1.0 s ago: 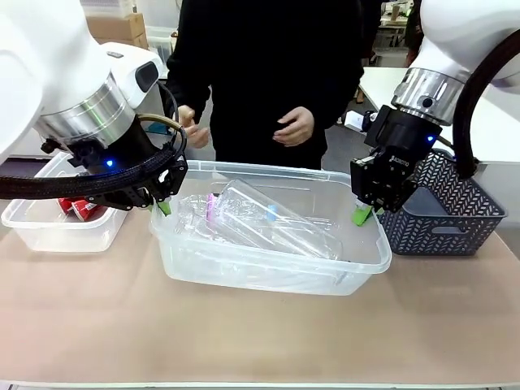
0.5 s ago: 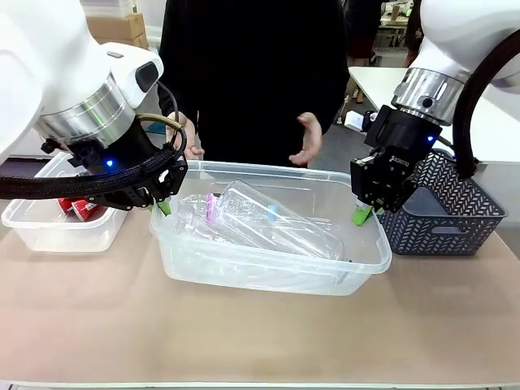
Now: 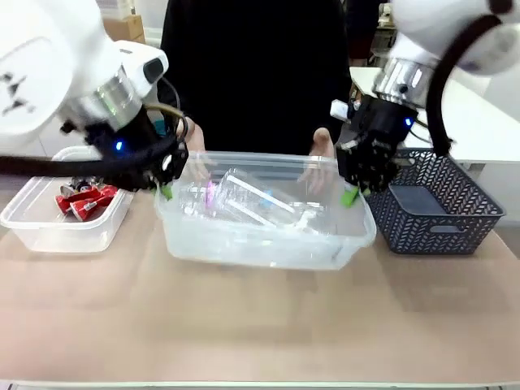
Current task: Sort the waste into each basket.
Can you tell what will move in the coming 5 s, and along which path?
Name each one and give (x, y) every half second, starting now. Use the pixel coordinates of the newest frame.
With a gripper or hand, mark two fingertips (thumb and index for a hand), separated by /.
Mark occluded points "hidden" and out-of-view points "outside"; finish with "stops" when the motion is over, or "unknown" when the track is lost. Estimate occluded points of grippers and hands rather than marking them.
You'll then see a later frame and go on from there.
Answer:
clear tub of plastic bottles: (265, 210) (258, 193) (259, 190) (258, 189) (254, 193) (253, 194) (252, 194) (252, 195) (249, 188) (241, 167) (207, 175)
hand on the left: (186, 134)/(205, 172) (193, 149)/(203, 180) (193, 145)/(202, 178) (194, 145)/(202, 178) (192, 149)/(204, 180) (192, 150)/(204, 180) (192, 150)/(204, 180) (193, 151)/(204, 180) (194, 148)/(204, 174) (181, 129)/(185, 153) (199, 128)/(190, 139)
hand on the right: (319, 137)/(299, 180) (310, 146)/(294, 182) (311, 144)/(293, 178) (311, 144)/(290, 177) (309, 148)/(289, 180) (308, 149)/(288, 180) (307, 149)/(288, 180) (308, 150)/(288, 180) (304, 146)/(284, 175) (304, 136)/(282, 164) (253, 169)/(243, 199)
robot's left gripper: (171, 196)/(166, 197) (179, 188)/(175, 189) (178, 185)/(174, 185) (179, 184)/(172, 186) (189, 179)/(167, 183) (193, 159)/(147, 168) (198, 160)/(152, 171) (198, 160)/(152, 171) (173, 111)/(126, 131) (67, 35)/(72, 98) (43, 29)/(57, 97)
robot's right gripper: (349, 206)/(346, 205) (330, 186)/(328, 185) (331, 183)/(329, 182) (331, 182)/(329, 181) (338, 181)/(327, 177) (348, 169)/(321, 156) (348, 154)/(319, 139) (348, 158)/(319, 142) (359, 140)/(337, 114) (470, 95)/(508, 27) (458, 95)/(493, 25)

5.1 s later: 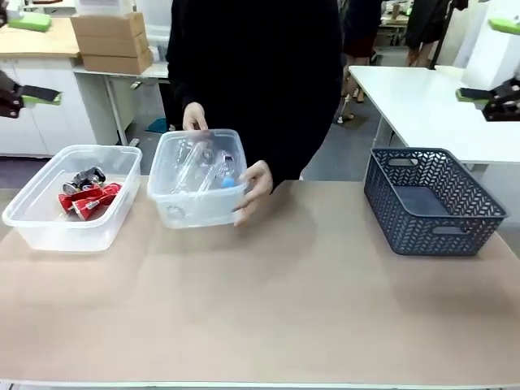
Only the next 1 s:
clear tub of plastic bottles: (199, 178) (188, 186) (177, 194)
hand on the right: (240, 178)/(233, 209) (272, 178)/(269, 198) (303, 177)/(306, 187)

